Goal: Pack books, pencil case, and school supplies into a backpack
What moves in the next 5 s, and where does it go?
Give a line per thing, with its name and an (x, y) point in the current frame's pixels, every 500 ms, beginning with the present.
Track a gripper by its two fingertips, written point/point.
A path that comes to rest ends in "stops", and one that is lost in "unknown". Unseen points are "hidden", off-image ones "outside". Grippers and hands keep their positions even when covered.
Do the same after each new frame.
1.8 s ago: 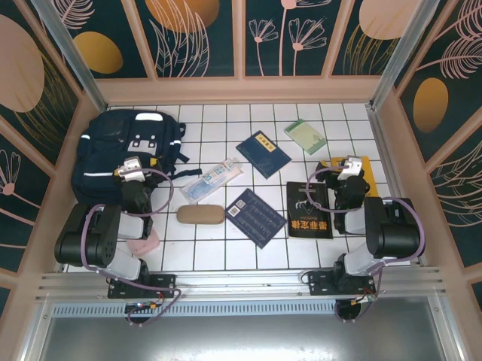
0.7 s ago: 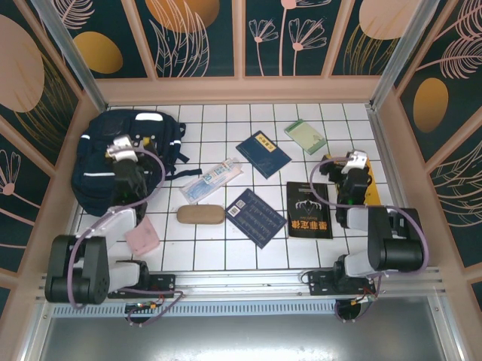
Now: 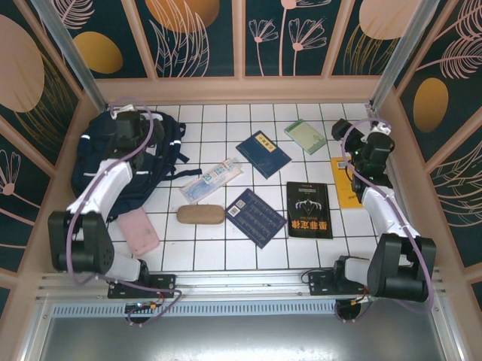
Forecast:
navy backpack: (127, 159) (128, 159) (129, 159) (130, 159) (130, 159) (148, 156) (168, 153) (187, 152) (187, 151) (188, 149) (194, 141)
pink pencil case: (136, 227) (136, 227) (136, 227) (136, 227) (136, 227) (142, 226) (148, 225) stops
left gripper: (122, 131)/(157, 127) (143, 133)/(169, 132) (163, 136)/(182, 136) (176, 141)/(183, 141) (181, 141)/(185, 141) (199, 137)/(203, 137) (215, 138)/(220, 138) (224, 152)/(229, 154) (210, 170)/(215, 173) (197, 182)/(203, 186) (193, 172)/(199, 176)
right gripper: (337, 128)/(364, 141) (323, 133)/(348, 147) (310, 138)/(331, 154) (301, 138)/(322, 155) (294, 140)/(313, 156) (290, 139)/(309, 156) (284, 140)/(302, 156) (273, 142)/(288, 157) (255, 143)/(264, 157) (241, 144)/(246, 156) (243, 142)/(248, 151)

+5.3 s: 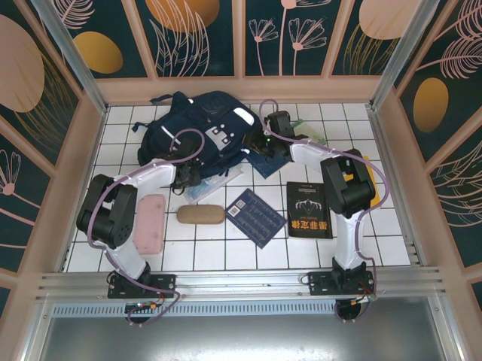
left gripper: (190, 167)/(197, 170) (203, 167)/(210, 170) (214, 166)/(222, 169) (216, 164)/(224, 167) (215, 164)/(223, 167) (219, 168)/(226, 172) (222, 167)/(228, 170) (222, 164)/(228, 167) stops
right gripper: (244, 141)/(249, 149) (240, 149)/(244, 155) (236, 155)/(239, 159) (235, 153)/(237, 157) stops

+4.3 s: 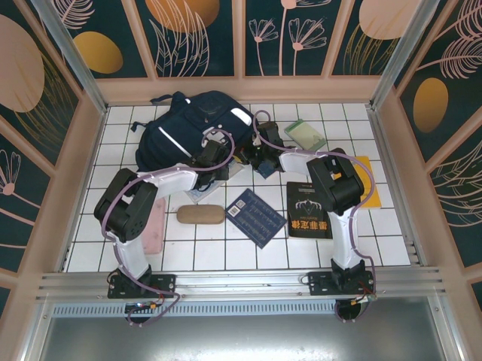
navy backpack: (194, 135) (194, 135) (194, 135) (194, 135) (194, 135) (199, 136) (209, 138) (219, 140) (222, 141) (225, 143) (229, 144)
clear plastic stationery pouch: (213, 180) (213, 180) (213, 180) (213, 180) (213, 179) (215, 179) (218, 180) (220, 181) (221, 183) stops
left gripper: (221, 161)/(227, 164) (223, 162)/(228, 164) (224, 162)/(228, 165) (225, 163)/(229, 165) (226, 162)/(229, 164) (212, 169)/(215, 171) (189, 174)/(192, 176) (212, 176)/(214, 179) (219, 179)/(221, 182) (206, 176)/(208, 179) (194, 170)/(197, 173)
right gripper: (233, 153)/(235, 156) (233, 154)/(235, 157) (233, 154)/(235, 157) (233, 155)/(236, 158) (233, 155)/(236, 158) (238, 153)/(241, 156) (249, 142)/(251, 145) (258, 136)/(264, 148) (236, 161)/(249, 174) (245, 160)/(252, 167) (253, 157)/(256, 160)

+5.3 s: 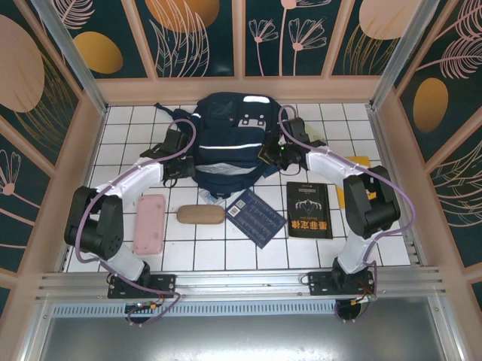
navy backpack: (233, 143) (233, 143) (232, 144) (232, 144) (235, 142) (224, 137) (206, 136) (197, 138) stops
blue notebook with yellow label: (264, 154) (266, 154) hidden hidden hidden (277, 147) stops
left gripper: (191, 161)/(194, 164) (221, 170)/(223, 173) (240, 174)/(242, 178) (246, 176)/(247, 179) (222, 168)/(224, 171) (198, 158)/(200, 161) (189, 158)/(191, 161) (195, 156)/(199, 165) (242, 154)/(246, 167) (273, 171)/(275, 184) (286, 185)/(287, 196)
right gripper: (258, 154)/(261, 157) (275, 134)/(285, 145) (272, 149)/(284, 162) (263, 174)/(271, 182) (270, 171)/(274, 174) (266, 159)/(269, 162) (252, 147)/(255, 150) (253, 140)/(260, 148) (287, 157)/(300, 170) (307, 182)/(315, 195) (310, 197)/(316, 211)

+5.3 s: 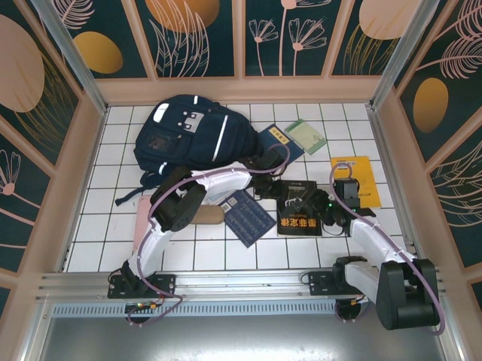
black book with orange title: (298, 208) (297, 208) (297, 207) (293, 206) (285, 199) (287, 199) (295, 173) (293, 164) (288, 154) (269, 137) (244, 122)
dark blue booklet with QR codes: (246, 217) (246, 217) (245, 217) (239, 216) (230, 212) stops
left gripper: (285, 186)/(285, 197) (285, 187)/(286, 198) (284, 186)/(285, 197) (278, 183)/(278, 194) (273, 179)/(273, 190) (270, 178)/(270, 190) (255, 132)/(252, 146) (242, 141)/(238, 150) (241, 145)/(238, 149) (224, 120)/(223, 124) (211, 100)/(210, 104)
right gripper: (302, 198)/(311, 212) (300, 198)/(310, 212) (304, 198)/(314, 212) (301, 202)/(309, 215) (291, 195)/(304, 208) (297, 199)/(302, 205) (305, 174)/(308, 178) (303, 165)/(306, 169) (299, 154)/(302, 159) (281, 138)/(284, 143) (255, 123)/(258, 127)

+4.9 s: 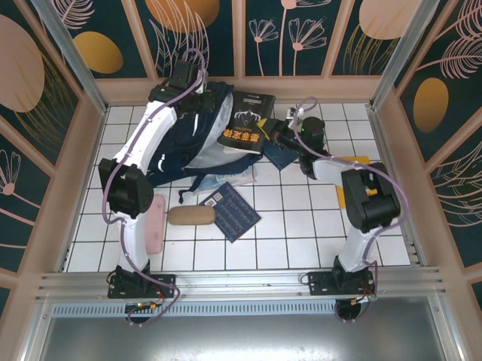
black book with orange title: (247, 123) (232, 121) (217, 119) (203, 121) (195, 134) hidden hidden hidden hidden hidden hidden
blue notebook with yellow label: (277, 147) (277, 147) (277, 147) (277, 147) (277, 147) (277, 147) (277, 147) (277, 147) (278, 148) (280, 150) (283, 166)
left gripper: (211, 101)/(210, 105) (210, 98)/(209, 101) (209, 94)/(209, 98) (208, 92)/(208, 96) (209, 92)/(209, 96) (209, 93)/(209, 97) (209, 94)/(209, 98) (211, 106)/(211, 110) (212, 110)/(212, 115) (213, 111)/(213, 117) (234, 127)/(232, 138)
right gripper: (258, 123)/(261, 128) (246, 120)/(249, 125) (234, 117)/(237, 122) (222, 119)/(225, 123) (214, 135)/(217, 139) (215, 135)/(220, 145) (223, 129)/(230, 142) (236, 128)/(247, 141) (255, 136)/(264, 147) (276, 147)/(281, 153) (279, 173)/(284, 177)

